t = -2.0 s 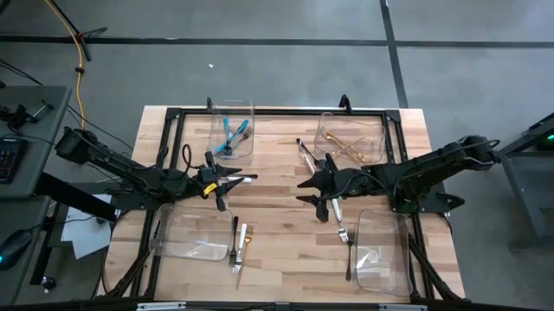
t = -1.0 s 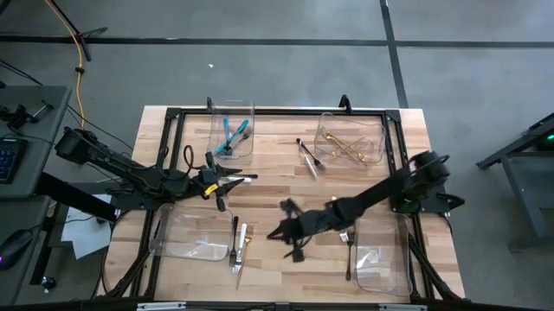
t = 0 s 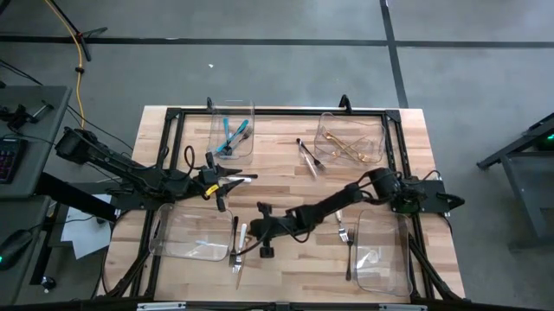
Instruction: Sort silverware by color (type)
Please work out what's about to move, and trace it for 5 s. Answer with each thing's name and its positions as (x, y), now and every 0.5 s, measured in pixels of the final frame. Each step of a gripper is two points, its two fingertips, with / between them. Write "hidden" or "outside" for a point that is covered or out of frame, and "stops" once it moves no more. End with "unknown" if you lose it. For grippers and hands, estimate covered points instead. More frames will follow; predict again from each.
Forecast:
gold fork: (244, 256) (246, 238) (259, 218) (266, 209) (267, 206) (264, 202) (264, 201) (264, 201) (265, 201) (267, 199) (269, 194)
robot's left gripper: (242, 171)/(244, 179) (242, 172)/(244, 179) (242, 172)/(244, 180) (242, 172)/(244, 180) (242, 172)/(244, 180) (243, 184)/(244, 191) (250, 192)/(251, 203) (252, 191)/(253, 203) (248, 192)/(249, 204) (243, 184)/(244, 195) (245, 186)/(246, 198)
robot's right gripper: (247, 233)/(247, 233) (254, 221)/(254, 221) (271, 205)/(271, 205) (284, 192)/(284, 192) (286, 200)/(286, 200) (285, 201)/(285, 201) (285, 201)/(285, 201) (285, 201)/(285, 201) (282, 199)/(282, 199) (279, 204)/(279, 204) (275, 208)/(275, 208)

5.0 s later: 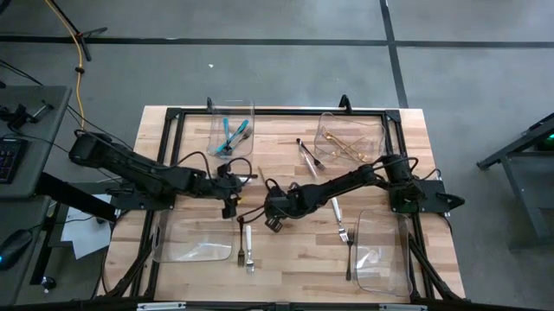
gold fork: (269, 194) (272, 198) (272, 198) (273, 199) (273, 199) hidden hidden hidden (289, 190) (289, 186) (291, 184)
robot's left gripper: (245, 186)/(246, 198) (256, 188)/(257, 200) (256, 188)/(256, 200) (250, 187)/(250, 199) (248, 191)/(248, 205) (248, 192)/(247, 205) (248, 192)/(248, 205) (248, 192)/(247, 205) (249, 194)/(248, 207) (254, 186)/(254, 200) (260, 187)/(260, 201)
robot's right gripper: (275, 208)/(275, 208) (280, 209)/(280, 209) (281, 211)/(281, 211) (277, 205)/(277, 205) (264, 202)/(268, 197) (269, 204)/(273, 197) (275, 201)/(276, 200) (289, 197)/(289, 196) (297, 197)/(297, 197) (292, 183)/(292, 183) (290, 186)/(291, 186)

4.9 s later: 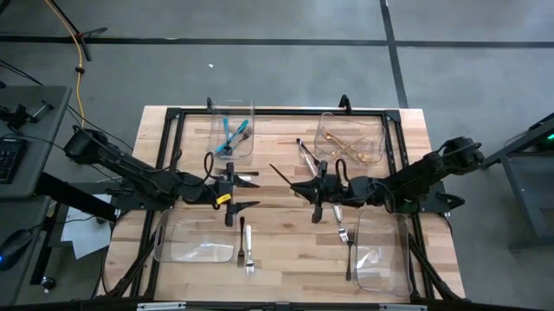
robot's left gripper: (260, 187)/(260, 201) (258, 186)/(259, 200) (255, 184)/(256, 198) (237, 174)/(238, 187) stops

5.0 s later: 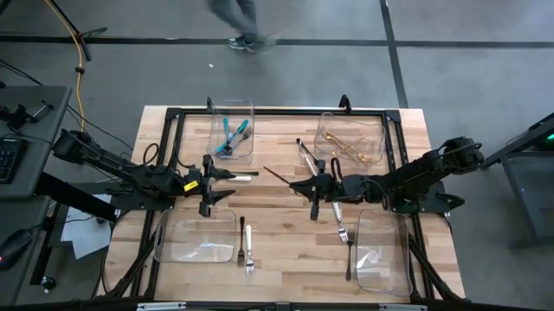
gold fork: (287, 182) (287, 184) (287, 185) (288, 184) (298, 168) hidden hidden hidden (348, 147) stops
robot's right gripper: (289, 185)/(289, 185) (289, 186)/(289, 186) (289, 188)/(289, 187) (289, 189)/(289, 188) (286, 169)/(286, 169) (343, 132)/(343, 132) (357, 147)/(357, 147) (348, 144)/(348, 143) (352, 143)/(354, 138) (340, 155)/(345, 151) (327, 199)/(332, 195)

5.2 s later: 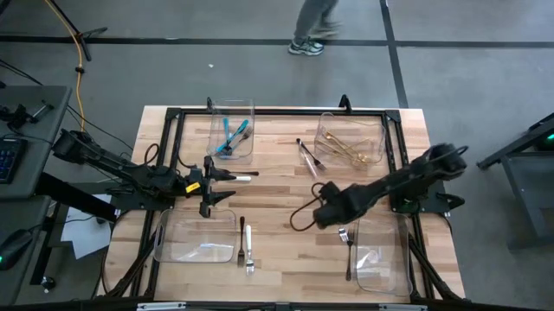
white-handled fork: (339, 219) (339, 219) (339, 219) (339, 219) (339, 219) (335, 218) (331, 218) (328, 217) stops
robot's right gripper: (328, 207)/(333, 203) (335, 206)/(340, 202) (336, 205)/(341, 202) (332, 209)/(337, 206) (332, 208)/(337, 206) (332, 205)/(334, 204) (322, 203)/(323, 203) (318, 199)/(318, 199) (311, 200)/(311, 200) (305, 201)/(305, 201) (298, 203)/(298, 203)

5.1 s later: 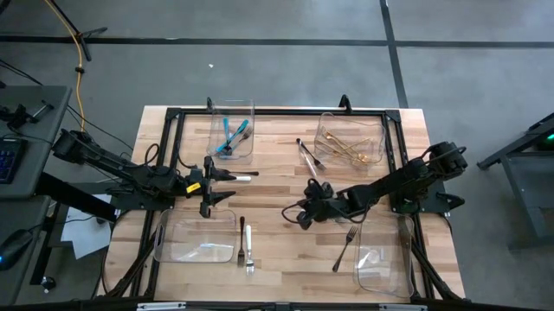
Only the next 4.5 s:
white-handled fork: (325, 216) (325, 216) (325, 216) (325, 216) (325, 216) (325, 217) (323, 219) (319, 214) (312, 250) (312, 250)
robot's right gripper: (296, 203)/(296, 203) (285, 208)/(285, 208) (291, 213)/(291, 213) (324, 229)/(326, 221) (327, 223)/(329, 214) (328, 225)/(330, 218) (330, 222)/(330, 221) (327, 219)/(327, 219) (318, 210)/(318, 210) (310, 236)/(310, 233)

